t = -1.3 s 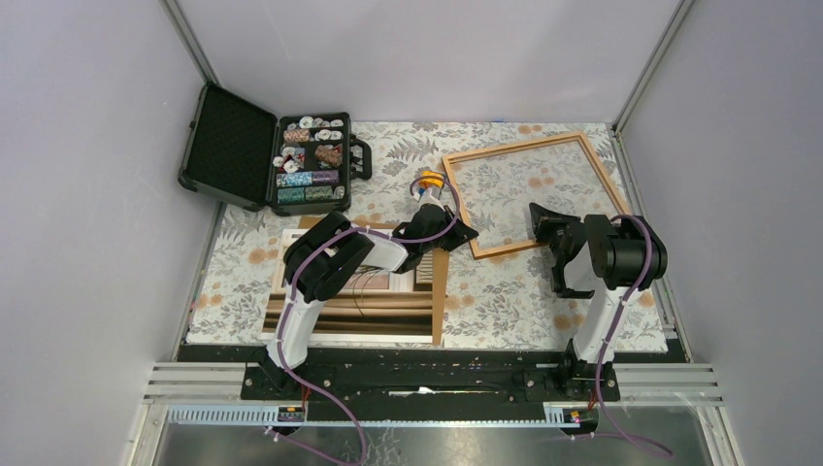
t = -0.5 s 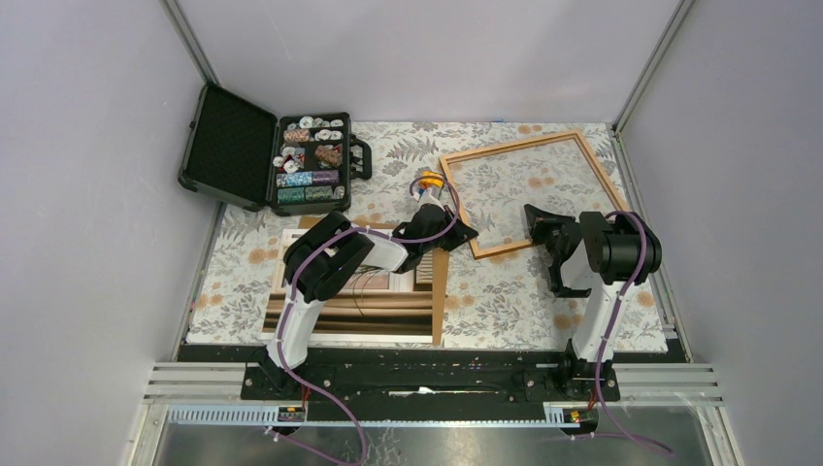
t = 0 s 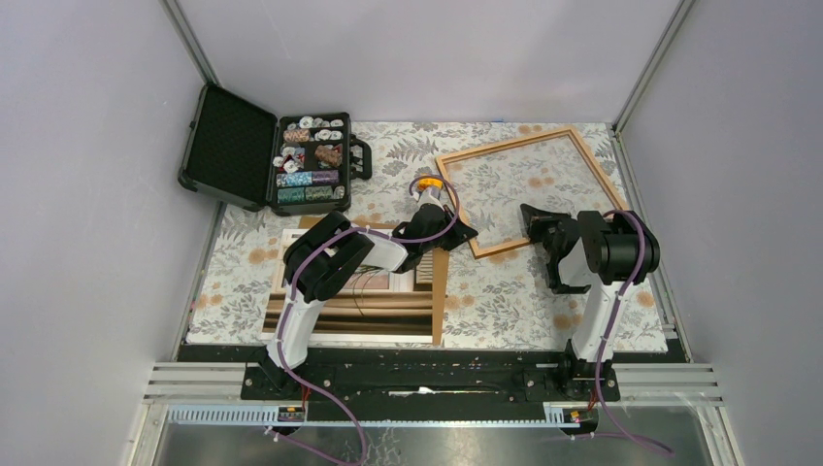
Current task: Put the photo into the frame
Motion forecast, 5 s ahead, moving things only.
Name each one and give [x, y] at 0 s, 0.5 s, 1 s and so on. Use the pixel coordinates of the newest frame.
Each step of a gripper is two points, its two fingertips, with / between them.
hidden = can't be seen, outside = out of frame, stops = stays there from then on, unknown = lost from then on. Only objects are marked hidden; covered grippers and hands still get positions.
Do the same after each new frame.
robot's left gripper: [474, 231]/[474, 231] [473, 231]/[473, 231] [473, 231]/[473, 231] [473, 231]/[473, 231] [463, 243]/[471, 238] [435, 256]/[463, 249] [466, 210]/[497, 221] [485, 215]/[512, 234] [481, 211]/[509, 230] [486, 212]/[514, 232] [488, 214]/[516, 234]
robot's right gripper: [523, 204]/[523, 204] [520, 203]/[520, 205] [527, 200]/[527, 202] [537, 189]/[537, 202] [535, 186]/[538, 206] [530, 180]/[535, 204] [523, 181]/[531, 208] [522, 185]/[529, 212] stops

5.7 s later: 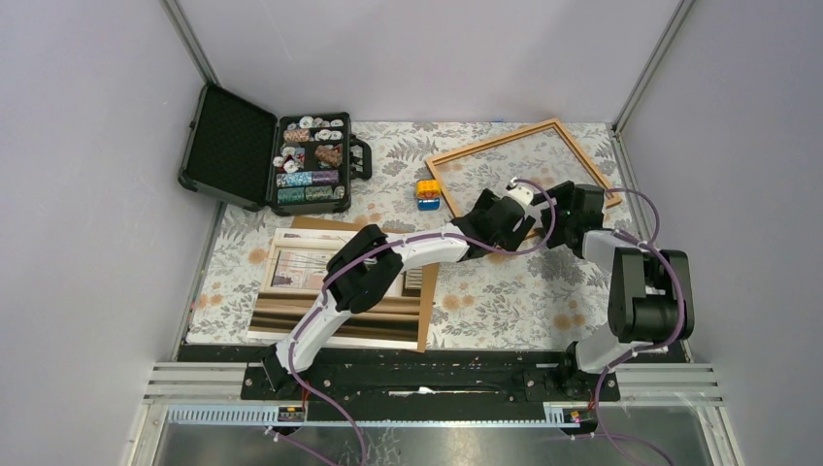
robot's left gripper: [483, 215]/[512, 233] [484, 216]/[513, 233] [489, 227]/[516, 244] [472, 216]/[502, 233] [442, 221]/[475, 230] [464, 236]/[492, 240] [469, 238]/[495, 241] [476, 233]/[502, 231] [472, 233]/[497, 232] [464, 225]/[492, 226] [441, 220]/[472, 220]
robot's right gripper: [526, 199]/[536, 228] [539, 212]/[561, 237] [536, 231]/[563, 251] [529, 225]/[554, 245] [506, 226]/[514, 233] [498, 229]/[505, 236] [495, 227]/[502, 235] [494, 225]/[501, 232] [490, 221]/[498, 230] [487, 214]/[507, 227] [499, 233]/[520, 247]

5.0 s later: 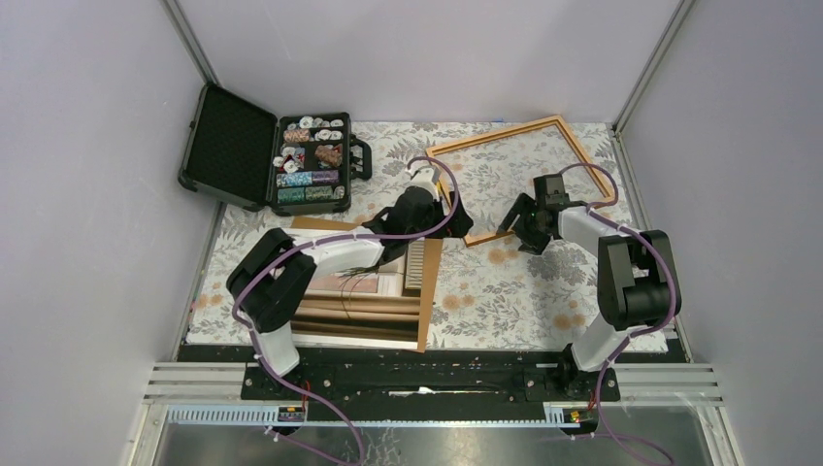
wooden picture frame: [517, 178] [517, 178] [517, 178] [527, 186] [540, 196] stops
small orange and blue toy block: [435, 194] [433, 194] [431, 194] [431, 196] [432, 198] [429, 198] [428, 198] [428, 197] [427, 192] [424, 191] [410, 189]
robot's left gripper: [440, 220]/[471, 220] [433, 217]/[464, 216] [427, 218]/[459, 217] [426, 218]/[457, 218] [426, 218]/[457, 218] [422, 222]/[452, 220] [406, 227]/[436, 221] [398, 229]/[427, 220] [395, 226]/[424, 216] stops
robot's right gripper: [499, 232]/[519, 248] [488, 234]/[506, 249] [486, 231]/[502, 242] [494, 240]/[510, 250] [543, 259]/[567, 275] [489, 224]/[514, 230] [470, 218]/[487, 217] [440, 201]/[462, 203] [421, 188]/[444, 196] [413, 180]/[437, 188] [397, 176]/[417, 184]

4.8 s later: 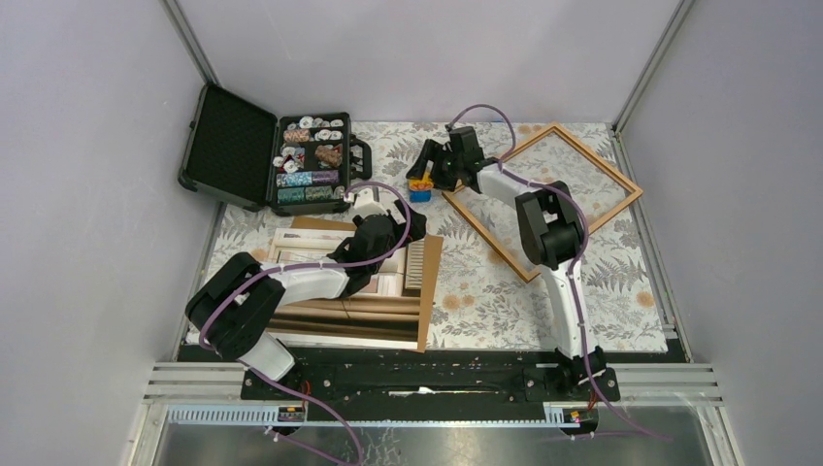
wooden picture frame: [543, 198] [543, 198] [543, 198] [543, 198] [543, 198] [543, 198] [544, 200] [555, 213] [565, 227] [567, 237] [567, 239]
small orange and blue toy block: [419, 188] [391, 192] stops
robot's left gripper: [394, 226]/[423, 215] [392, 227]/[421, 217] [391, 227]/[419, 217] [391, 227]/[419, 216] [391, 227]/[419, 216] [391, 227]/[419, 216] [391, 227]/[419, 216] [391, 227]/[419, 216] [394, 218]/[420, 205] [464, 208]/[484, 199] [499, 221]/[512, 211]
robot's right gripper: [407, 177]/[428, 185] [373, 181]/[397, 190] [391, 180]/[418, 186] [440, 190]/[467, 190] [448, 199]/[468, 193] [448, 203]/[458, 197] [451, 201]/[455, 198] [451, 200]/[454, 198] [474, 243]/[476, 241] [476, 252]/[479, 249] [475, 251]/[477, 249]

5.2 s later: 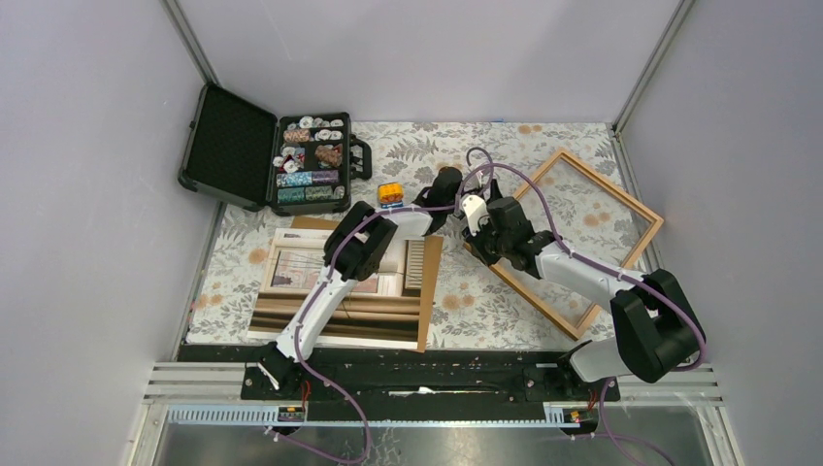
wooden picture frame: [567, 239] [560, 236] [550, 235] [540, 233] [538, 232] [535, 227] [535, 224] stops
robot's left gripper: [508, 228]/[519, 218] [502, 225]/[506, 219] [492, 221]/[494, 217] [485, 219]/[487, 214] [485, 217]/[486, 212] [482, 212]/[482, 206] stops
robot's right gripper: [474, 251]/[476, 248] [466, 257]/[473, 250] [455, 237]/[484, 222] [571, 215]/[597, 238] [580, 241]/[601, 268] [572, 240]/[589, 265] [571, 234]/[588, 258] [571, 232]/[588, 256] [574, 243]/[593, 265] stops

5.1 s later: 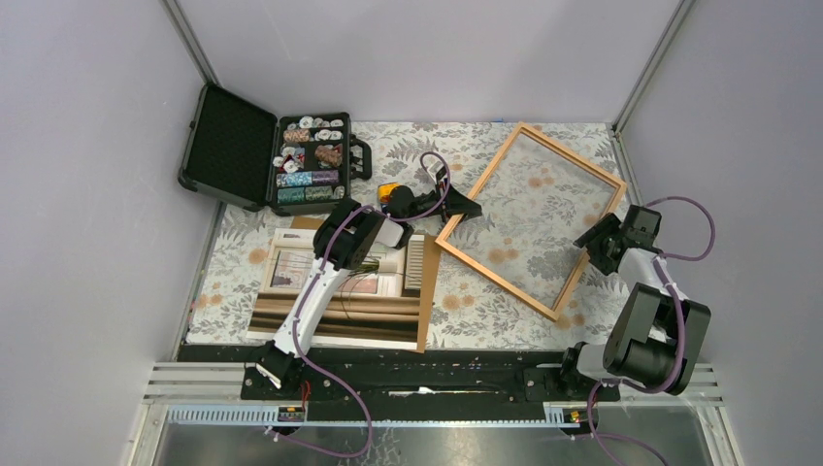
robot's left gripper: [481, 210]/[480, 205] [481, 209]/[480, 204] [481, 209]/[480, 204] [481, 209]/[480, 204] [478, 206]/[477, 201] [477, 205]/[476, 199] [477, 205]/[477, 200] [492, 224]/[493, 219] [489, 218]/[489, 213] [484, 214]/[484, 209] [481, 211]/[480, 206]
robot's right gripper: [575, 242]/[590, 258] [576, 244]/[589, 258] [577, 242]/[590, 258] [575, 243]/[588, 258] [566, 242]/[581, 255] [562, 242]/[579, 253] [559, 243]/[577, 252] [536, 229]/[552, 240] [561, 233]/[582, 251] [575, 243]/[595, 261] [569, 244]/[586, 260]

